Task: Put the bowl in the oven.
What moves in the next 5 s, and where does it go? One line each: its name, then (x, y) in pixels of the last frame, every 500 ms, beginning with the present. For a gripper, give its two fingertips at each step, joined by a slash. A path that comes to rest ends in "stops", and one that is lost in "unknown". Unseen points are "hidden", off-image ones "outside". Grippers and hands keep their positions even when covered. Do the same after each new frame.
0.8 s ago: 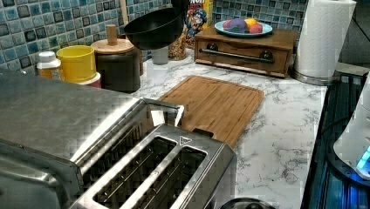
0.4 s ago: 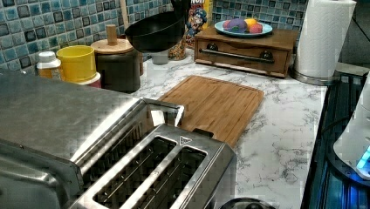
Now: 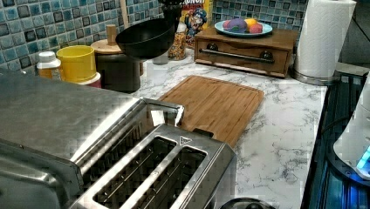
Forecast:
black bowl: (146, 39) (138, 65) (125, 78) (108, 90) hidden hidden hidden hidden hidden hidden hidden
robot gripper: (169, 27)/(173, 27) (160, 54)/(164, 53) (145, 67)/(149, 66) (126, 79)/(130, 77) (116, 90)/(120, 88) (107, 101)/(111, 99) (101, 108)/(105, 106) (98, 109)/(102, 108) (93, 114)/(97, 112) (92, 120)/(96, 118) (91, 124)/(95, 122)

